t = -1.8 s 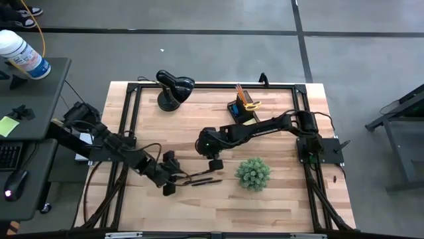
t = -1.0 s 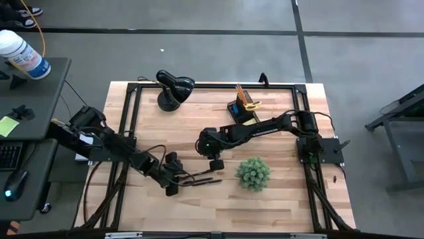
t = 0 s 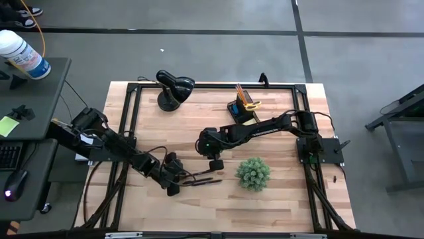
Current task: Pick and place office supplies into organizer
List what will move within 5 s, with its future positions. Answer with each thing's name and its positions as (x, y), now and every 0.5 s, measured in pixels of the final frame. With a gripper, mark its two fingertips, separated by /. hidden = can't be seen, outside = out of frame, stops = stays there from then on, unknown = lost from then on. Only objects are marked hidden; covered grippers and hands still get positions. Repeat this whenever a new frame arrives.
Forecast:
robot's left gripper: (185, 174)/(185, 177) (185, 175)/(185, 176) (186, 175)/(186, 175) (187, 175)/(187, 175) (190, 172)/(190, 174) (189, 171)/(188, 176) (189, 171)/(189, 176) (191, 173)/(190, 178) (191, 175)/(191, 175) (191, 173)/(191, 173) (188, 167)/(188, 167)
robot's right gripper: (204, 156)/(204, 153) (204, 156)/(204, 153) (206, 153)/(205, 150) (206, 147)/(206, 144) (206, 147)/(206, 144) (206, 147)/(206, 143) (205, 146)/(205, 143) (205, 146)/(205, 143) (205, 146)/(205, 143) (209, 144)/(209, 141) (217, 137)/(217, 134)

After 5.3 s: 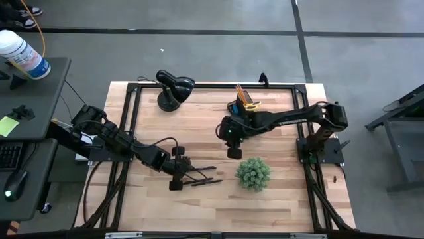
dark red pen: (198, 181) (198, 181) (198, 181) (198, 181) (198, 182) (198, 182) (199, 179) (201, 176) (205, 163) (210, 140) (213, 120)
slim black pen: (207, 183) (207, 183) (207, 183) (207, 183) (207, 189) (207, 194) stops
robot's left gripper: (188, 171)/(188, 171) (183, 180)/(183, 182) (186, 179)/(185, 183) (186, 180)/(185, 184) (187, 180)/(186, 183) (187, 182)/(187, 182) (188, 180)/(188, 180) (189, 177)/(189, 177) (194, 166)/(194, 166) (203, 140)/(203, 140) (206, 120)/(206, 120)
robot's right gripper: (224, 144)/(224, 141) (222, 149)/(223, 146) (220, 148)/(220, 145) (220, 147)/(220, 144) (219, 146)/(219, 143) (219, 146)/(219, 143) (219, 146)/(219, 143) (223, 139)/(223, 136) (235, 122)/(235, 119) (239, 119)/(240, 116) (246, 112)/(248, 109)

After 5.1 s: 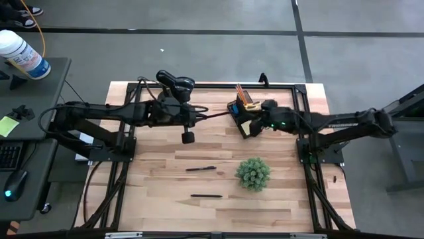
dark red pen: (214, 116) (212, 113) (210, 111) (208, 109) (209, 108) (218, 100) (238, 89) (249, 91) stops
robot's left gripper: (206, 118)/(206, 118) (208, 110)/(208, 110) (208, 109)/(208, 109) (208, 110)/(208, 110) (208, 109)/(208, 109) (205, 111)/(205, 114) (201, 113)/(202, 116) (201, 113)/(201, 115) (201, 112)/(201, 114) (201, 112)/(201, 114) (198, 120)/(198, 122)
robot's right gripper: (245, 114)/(247, 112) (236, 110)/(237, 106) (220, 108)/(222, 101) (219, 102)/(220, 97) (219, 100)/(220, 99) (222, 91)/(222, 90) (235, 83)/(236, 82) (248, 86)/(249, 85) (244, 93)/(245, 92) (239, 96)/(245, 93) (230, 101)/(232, 96)

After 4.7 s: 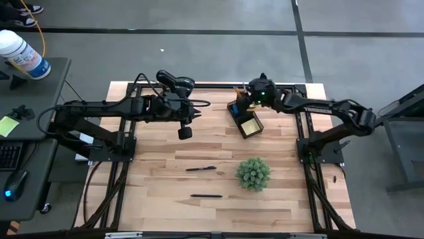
robot's left gripper: (201, 113)/(201, 115) (196, 132)/(196, 134) (190, 153)/(189, 155) (188, 166)/(188, 168) (188, 162)/(188, 164) (198, 162)/(198, 163) (206, 166)/(206, 167) (206, 166)/(206, 168) (208, 161)/(208, 163) (200, 167)/(200, 169) (188, 157)/(187, 158)
robot's right gripper: (239, 93)/(244, 89) (227, 119)/(227, 113) (223, 140)/(224, 134) (226, 148)/(227, 142) (217, 152)/(218, 145) (231, 152)/(231, 145) (231, 146)/(231, 140) (235, 146)/(235, 140) (239, 144)/(239, 138) (237, 144)/(237, 138) (225, 156)/(224, 150)

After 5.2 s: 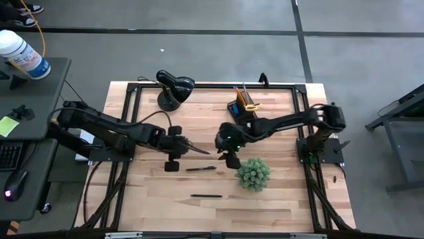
robot's right gripper: (219, 159)/(218, 153) (212, 168)/(211, 163) (210, 169)/(209, 163) (210, 170)/(209, 164) (210, 170)/(210, 166) (210, 169)/(210, 169) (213, 170)/(212, 168) (213, 172)/(213, 169) (213, 172)/(213, 168) (213, 169)/(213, 167) (212, 166)/(212, 164)

